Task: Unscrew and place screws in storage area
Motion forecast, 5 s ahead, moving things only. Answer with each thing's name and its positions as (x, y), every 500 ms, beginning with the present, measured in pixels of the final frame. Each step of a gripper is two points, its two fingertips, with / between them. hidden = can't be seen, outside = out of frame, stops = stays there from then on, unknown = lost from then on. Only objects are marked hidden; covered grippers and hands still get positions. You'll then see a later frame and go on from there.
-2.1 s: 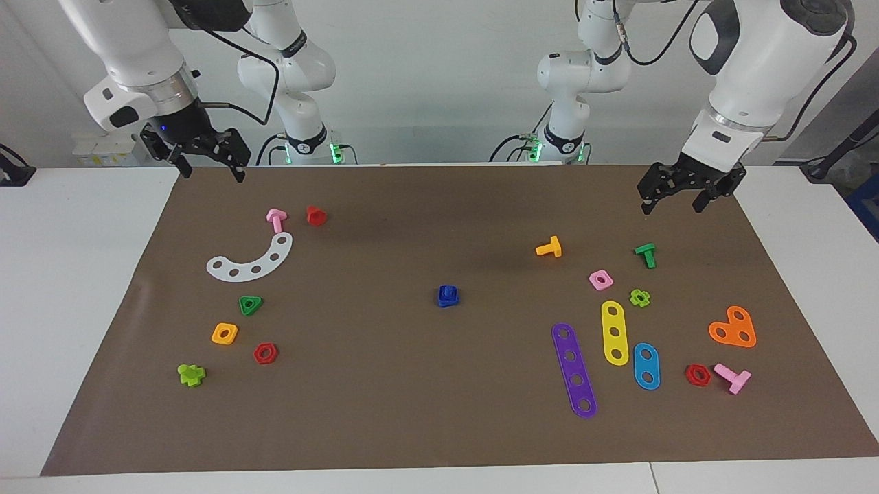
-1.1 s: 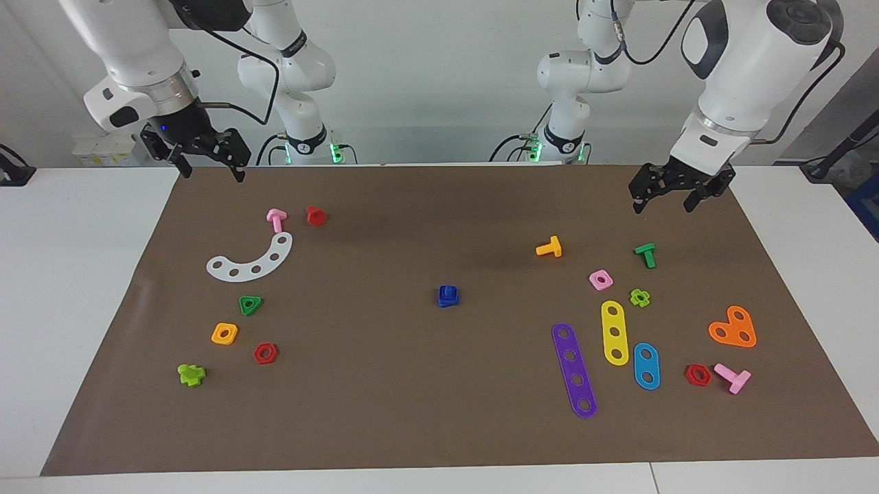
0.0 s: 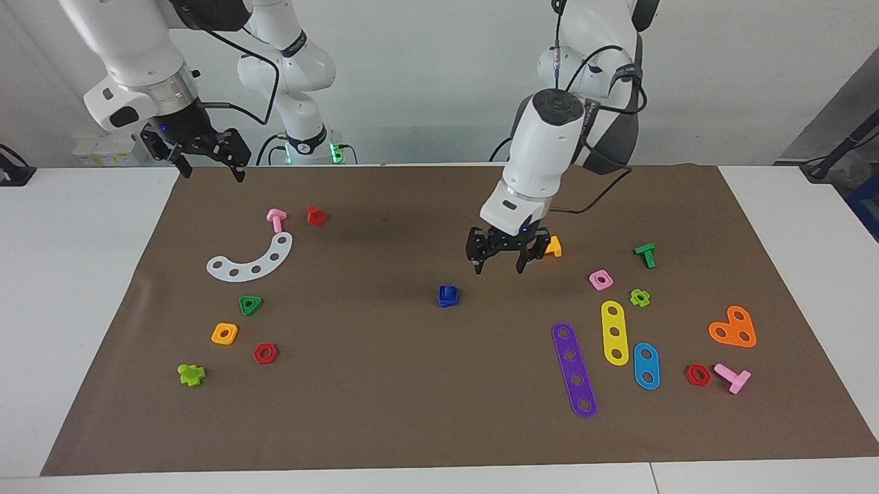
blue square nut: (448, 292) (448, 292) (448, 292) (448, 292) (448, 292) (448, 292) (448, 292) (451, 288) (495, 293) (552, 301) (556, 294)
robot's left gripper: (477, 271)/(515, 270) (440, 294)/(475, 294) (434, 294)/(468, 295) (433, 293)/(465, 294) (432, 295)/(462, 296) (436, 296)/(458, 297) (438, 296)/(456, 297) (441, 289)/(460, 289) (482, 302)/(502, 300) (549, 300)/(568, 301) (549, 291)/(567, 292)

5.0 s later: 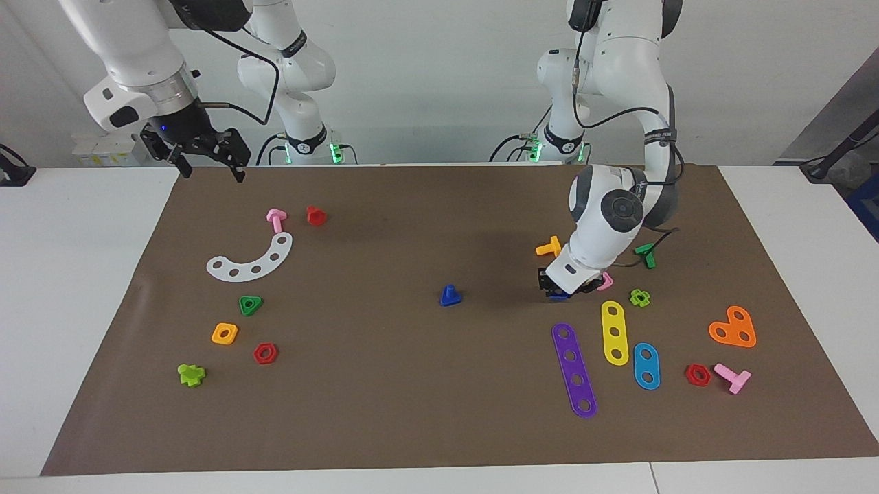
blue triangular-head screw: (449, 296) (449, 296) (449, 296) (449, 296) (449, 296) (449, 296) (449, 296) (449, 296) (449, 296) (434, 297) (364, 300)
robot's left gripper: (549, 291)/(567, 292) (546, 291)/(584, 294) (611, 271)/(653, 271) (638, 228)/(683, 228) (642, 199)/(689, 199) (647, 199)/(694, 198) (648, 199)/(696, 198) (655, 199)/(702, 197) stops
robot's right gripper: (189, 174)/(239, 178) (186, 174)/(235, 178) (198, 189)/(248, 190) (322, 234)/(369, 235) (420, 285)/(461, 284) (431, 297)/(462, 296) (434, 293)/(457, 292) (440, 295)/(462, 293) (442, 295)/(456, 294) (442, 296)/(450, 295) (343, 298)/(352, 297)

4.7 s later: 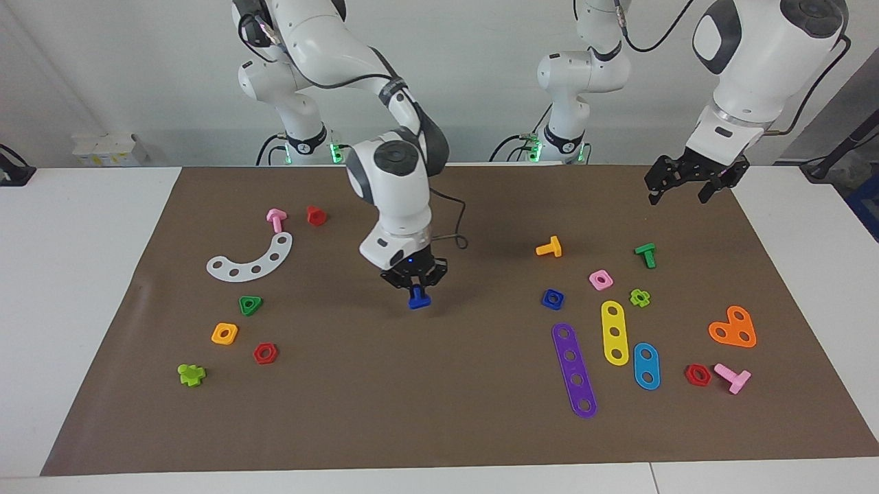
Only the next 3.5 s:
blue triangular-head screw: (419, 298) (309, 302) (289, 306) stops
robot's right gripper: (413, 296)/(421, 295) (299, 298)/(308, 297) (282, 303)/(290, 302) (283, 300)/(294, 298) (252, 286)/(294, 287) (188, 216)/(234, 222) (158, 170)/(205, 177) (167, 178)/(213, 185)

